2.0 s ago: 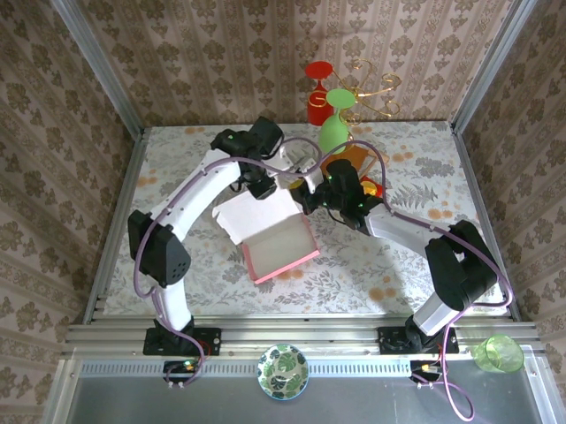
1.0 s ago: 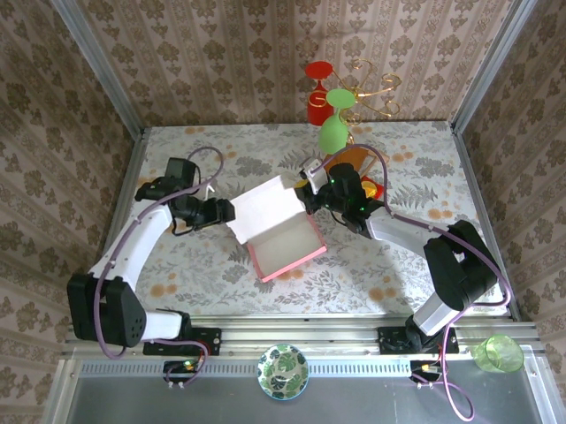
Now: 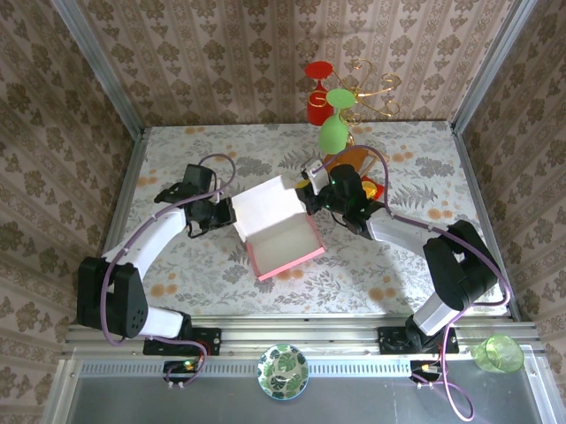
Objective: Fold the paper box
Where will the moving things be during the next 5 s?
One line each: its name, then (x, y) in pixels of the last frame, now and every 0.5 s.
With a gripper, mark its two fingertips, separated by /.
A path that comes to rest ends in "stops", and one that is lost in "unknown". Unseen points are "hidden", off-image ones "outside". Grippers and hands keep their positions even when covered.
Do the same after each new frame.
pink paper box: (277, 228) (272, 223) (276, 226) (280, 230) (294, 234) (296, 228) (296, 223) (295, 220) (291, 220) (290, 225) (290, 233)
robot's left gripper: (233, 219)/(233, 219) (230, 210)/(230, 210) (226, 189)/(227, 189) (242, 199)/(243, 199) (259, 204)/(259, 204) (262, 195)/(263, 195) (264, 193)/(265, 194) (265, 189)/(265, 189) (262, 190)/(263, 190) (258, 203)/(259, 203) (258, 213)/(259, 213)
robot's right gripper: (296, 187)/(297, 186) (295, 186)/(296, 185) (295, 181)/(310, 180) (332, 181)/(345, 191) (339, 191)/(346, 206) (332, 201)/(337, 217) (334, 196)/(338, 211) (330, 196)/(333, 208) (326, 196)/(328, 206) (323, 202)/(325, 210) (323, 208)/(325, 215)

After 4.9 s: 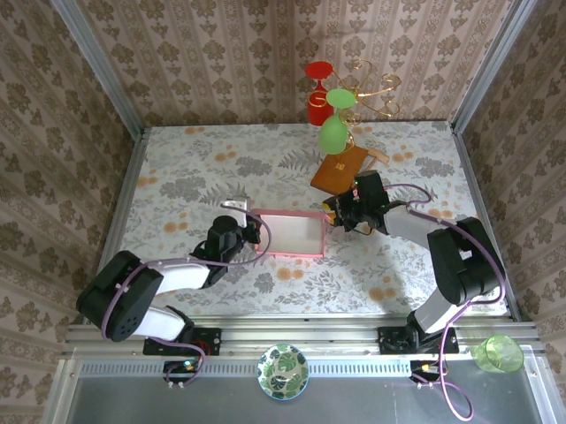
robot's left gripper: (258, 212)/(259, 212) (259, 217)/(260, 217) (259, 237)/(264, 237) (245, 242)/(256, 240) (219, 239)/(231, 231) (243, 234)/(255, 229) (248, 251)/(257, 247) (252, 251)/(260, 249) (252, 251)/(259, 249) (238, 234)/(248, 229) (254, 236)/(264, 234)
robot's right gripper: (323, 207)/(325, 215) (323, 211)/(326, 216) (324, 218)/(326, 222) (323, 221)/(325, 224) (321, 222)/(323, 225) (321, 222)/(323, 225) (321, 223)/(325, 226) (320, 217)/(330, 227) (319, 234)/(328, 241) stops

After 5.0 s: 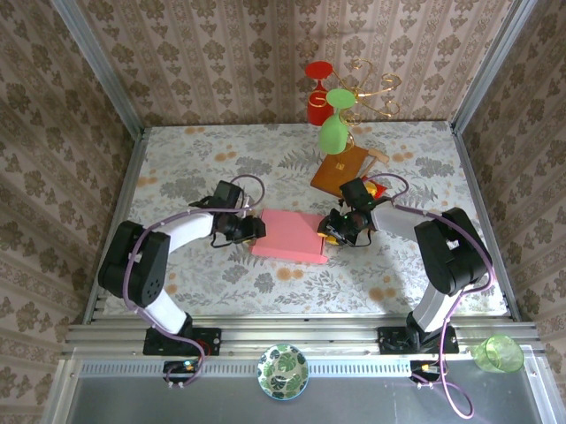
pink paper box: (289, 236) (294, 236) (296, 234) (294, 232) (293, 230) (293, 227) (293, 223) (294, 221) (293, 222) (293, 223) (290, 226)
robot's left gripper: (254, 236)/(264, 234) (262, 234)/(266, 233) (264, 234)/(267, 233) (262, 233)/(264, 233) (259, 232)/(261, 231) (247, 214)/(256, 209) (232, 210)/(240, 198) (245, 228)/(247, 209) (259, 234)/(259, 216) (268, 227)/(267, 214) (267, 228)/(266, 219)
robot's right gripper: (319, 234)/(326, 238) (316, 232)/(328, 240) (324, 235)/(337, 245) (318, 230)/(329, 241) (307, 229)/(315, 238) (306, 221)/(309, 228) (317, 216)/(319, 225) (315, 218)/(317, 227) stops

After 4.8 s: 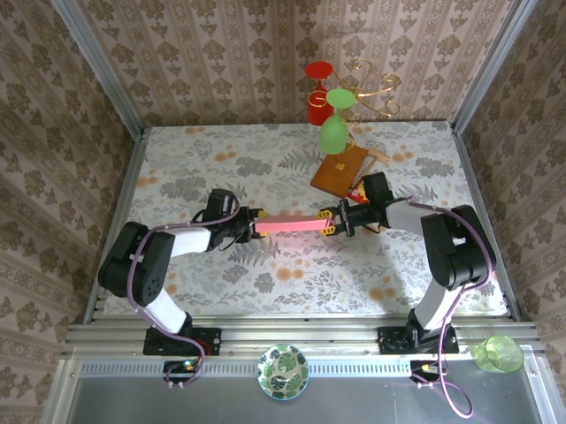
pink paper box: (293, 224) (286, 229) (279, 233) (267, 238) (262, 236) stops
robot's left gripper: (267, 228)/(266, 216) (264, 232)/(264, 223) (247, 240)/(246, 231) (230, 250)/(230, 242) stops
robot's right gripper: (315, 221)/(317, 229) (314, 219)/(318, 236) (319, 208)/(328, 231) (328, 206)/(335, 212) (304, 226)/(312, 223) (301, 222)/(307, 219) (299, 224)/(304, 222) (301, 222)/(301, 222) stops

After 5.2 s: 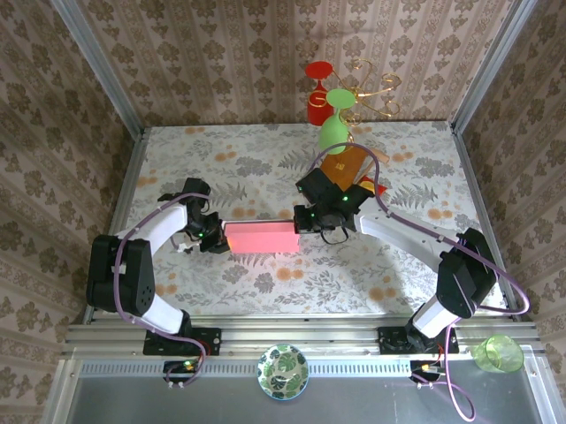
robot's left gripper: (229, 247)/(228, 240) (229, 246)/(228, 238) (223, 245)/(221, 228) (207, 213)/(211, 207) (222, 212)/(227, 212) (219, 218)/(226, 219) (221, 215)/(227, 217) (224, 214)/(230, 215) stops

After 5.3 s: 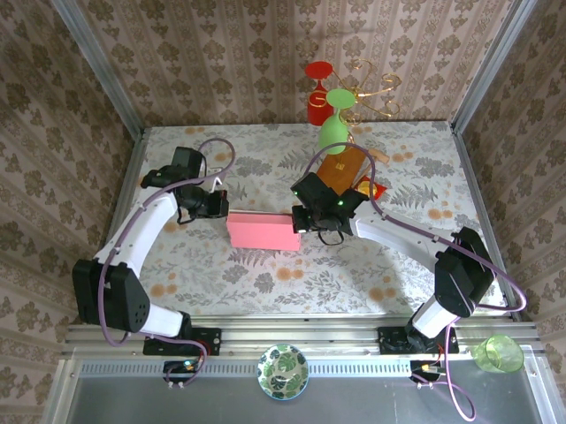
robot's left gripper: (227, 212)/(227, 212) (226, 214)/(227, 214) (226, 221)/(227, 221) (221, 228)/(228, 226) (212, 229)/(218, 216) (225, 229)/(228, 212) (229, 231)/(230, 217) (228, 231)/(229, 223) stops
robot's right gripper: (300, 221)/(300, 221) (300, 220)/(301, 220) (300, 221)/(300, 221) (300, 223)/(300, 223) (300, 223)/(300, 223) (300, 223)/(300, 223) (300, 223)/(300, 223) (300, 224)/(301, 224) (298, 226)/(311, 227) (297, 213)/(308, 226) (297, 218)/(302, 227)

